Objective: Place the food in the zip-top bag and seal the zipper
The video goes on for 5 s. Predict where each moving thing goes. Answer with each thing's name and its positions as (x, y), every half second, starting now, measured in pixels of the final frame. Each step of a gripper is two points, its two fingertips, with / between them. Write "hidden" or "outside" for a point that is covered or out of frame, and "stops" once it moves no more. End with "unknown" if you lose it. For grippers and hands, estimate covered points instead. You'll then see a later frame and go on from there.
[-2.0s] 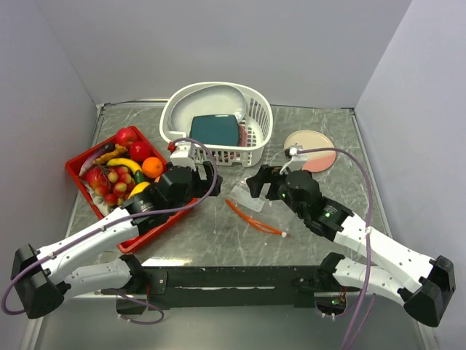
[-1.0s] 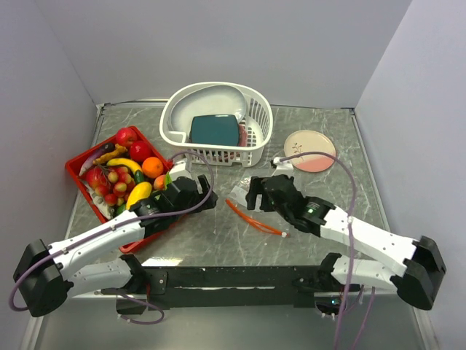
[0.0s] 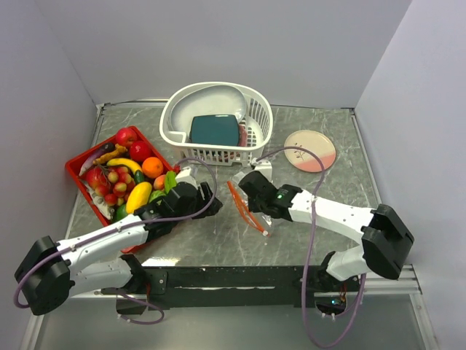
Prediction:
clear zip-top bag with orange zipper: (255, 201) (245, 191) (245, 191) (247, 189) (251, 188) (272, 190) (260, 197) (257, 195) stops
robot's left gripper: (207, 206)/(221, 203) (217, 204)/(228, 201) (228, 197)/(228, 197) (231, 191)/(231, 191) (235, 189)/(235, 189) (250, 196)/(250, 196) (231, 201)/(231, 201) (225, 201)/(229, 200) (192, 188)/(210, 181) (160, 186)/(176, 176) (165, 184)/(176, 178)
robot's right gripper: (254, 202)/(254, 202) (246, 192)/(246, 192) (250, 191)/(253, 192) (235, 192)/(250, 189) (245, 190)/(259, 188) (285, 182)/(285, 182) (267, 194)/(267, 194) (259, 188)/(259, 188) (254, 189)/(254, 189) stops

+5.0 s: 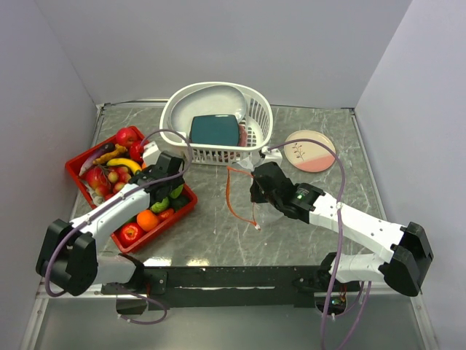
clear zip-top bag with orange zipper: (255, 194) (255, 194) (249, 189) (248, 187) (248, 187) (250, 188) (251, 191) stops
green star fruit: (175, 187) (175, 187) (205, 189) (227, 191) (246, 195) (265, 202) (270, 206) stops
robot's left gripper: (165, 184)/(176, 178) (168, 181)/(174, 178) (200, 184)/(205, 183) (227, 186)/(232, 185) (226, 180)/(242, 176) (157, 176)/(176, 163) (91, 166)/(104, 147) (89, 168)/(99, 154) (93, 167)/(101, 157) (95, 167)/(104, 156) (95, 165)/(105, 152)
robot's right gripper: (252, 189)/(252, 189) (251, 189)/(251, 189) (244, 183)/(244, 183) (242, 182)/(242, 182) (246, 181)/(246, 181) (246, 181)/(246, 181) (247, 186)/(247, 186) (247, 185)/(247, 185) (249, 189)/(249, 189) stops

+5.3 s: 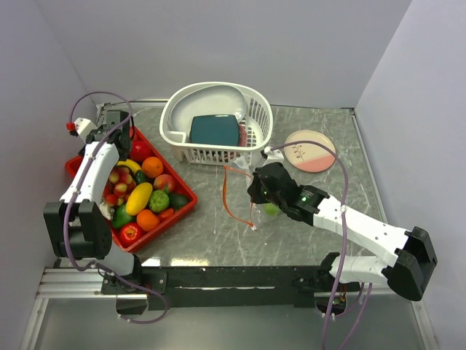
clear zip-top bag with orange zipper: (253, 194) (253, 194) (253, 194) (253, 194) (253, 194) (252, 194) (252, 187) (252, 181) (252, 179) (251, 182) (249, 183)
green star fruit: (271, 206) (271, 206) (271, 206) (271, 206) (271, 206) (271, 207) (269, 204) (267, 202) (263, 201) (261, 203) (260, 205)
red-yellow lychee bunch with leaf: (116, 185) (116, 185) (116, 185) (118, 182) (119, 178) (121, 168) (162, 167) (215, 170) (232, 174) stops
robot's left gripper: (100, 169)/(108, 157) (98, 169)/(105, 158) (99, 170)/(104, 162) (102, 168)/(102, 167) (97, 161)/(97, 161) (102, 145)/(102, 145) (167, 135)/(167, 135) (219, 142)/(219, 142) (229, 153)/(229, 153) (224, 149)/(224, 149) (239, 151)/(239, 151)
robot's right gripper: (249, 190)/(249, 190) (250, 189)/(250, 189) (250, 189)/(250, 189) (250, 189)/(250, 189) (250, 189)/(250, 189) (247, 190)/(247, 190) (244, 179)/(244, 179) (244, 173)/(244, 173) (250, 169)/(250, 169) (254, 170)/(254, 170) (247, 175)/(247, 175)

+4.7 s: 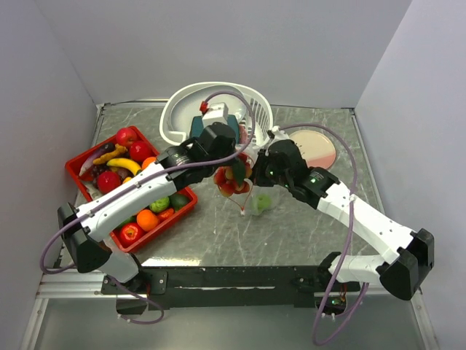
clear zip-top bag with orange zipper: (250, 183) (249, 183) (252, 189) (251, 180) (246, 184) (244, 185) (247, 184) (255, 181) (259, 184) (258, 190) (254, 190)
green star fruit: (261, 203) (259, 206) (254, 214) (261, 202) (255, 205) (254, 209) (256, 208) (261, 206) (266, 209) (271, 213) (270, 212)
red-yellow lychee bunch with leaf: (234, 176) (234, 179) (235, 177) (236, 186) (241, 188) (247, 192) (249, 192) (255, 187) (258, 191) (260, 196) (259, 197)
robot's left gripper: (234, 150)/(234, 150) (238, 156)/(238, 156) (238, 154)/(238, 154) (237, 163)/(237, 163) (230, 164)/(242, 164) (217, 159)/(229, 157) (223, 182)/(228, 182) (231, 179)/(231, 179) (252, 169)/(252, 169) (207, 170)/(225, 166) (135, 188)/(156, 172)
robot's right gripper: (249, 175)/(249, 175) (247, 175)/(247, 175) (248, 172)/(248, 172) (245, 165)/(245, 165) (244, 167)/(244, 167) (250, 167)/(250, 167) (253, 166)/(253, 166) (268, 164)/(268, 164) (274, 163)/(274, 163) (254, 174)/(254, 174) (248, 176)/(248, 176)

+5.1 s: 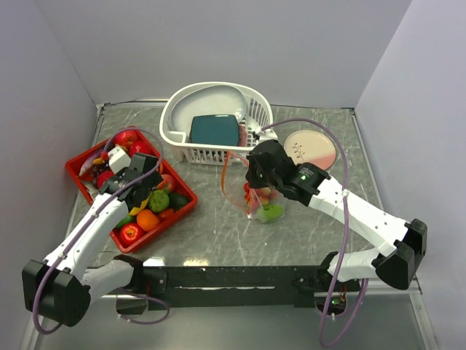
yellow mango: (139, 198) (140, 198) (142, 197) (143, 191) (162, 180) (210, 167) (230, 174) (237, 185) (240, 195) stops
robot's left gripper: (130, 196)/(151, 179) (128, 198)/(148, 181) (129, 199)/(150, 185) (133, 198)/(148, 190) (138, 181)/(154, 172) (209, 165)/(224, 158) (227, 173)/(241, 166) (231, 183)/(247, 179) (224, 184)/(248, 179) (160, 184)/(177, 173) (151, 203)/(171, 190)
robot's right gripper: (247, 176)/(247, 176) (248, 177)/(248, 177) (248, 176)/(248, 176) (248, 178)/(248, 178) (247, 178)/(247, 178) (245, 176)/(245, 176) (245, 170)/(245, 170) (248, 166)/(248, 166) (248, 166)/(248, 166) (248, 171)/(248, 171) (248, 173)/(248, 173)

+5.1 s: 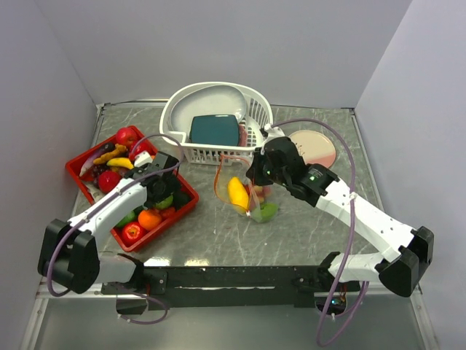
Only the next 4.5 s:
bumpy green custard apple: (163, 199) (163, 199) (162, 186) (193, 175) (231, 174) (244, 176) (246, 176) (245, 178) stops
robot's left gripper: (152, 203)/(172, 190) (151, 203)/(168, 191) (147, 189)/(163, 178) (185, 169)/(203, 162) (224, 172)/(241, 168) (221, 171)/(244, 165) (156, 199)/(176, 183) (142, 229)/(161, 210) (139, 224)/(155, 207) (140, 223)/(157, 206)

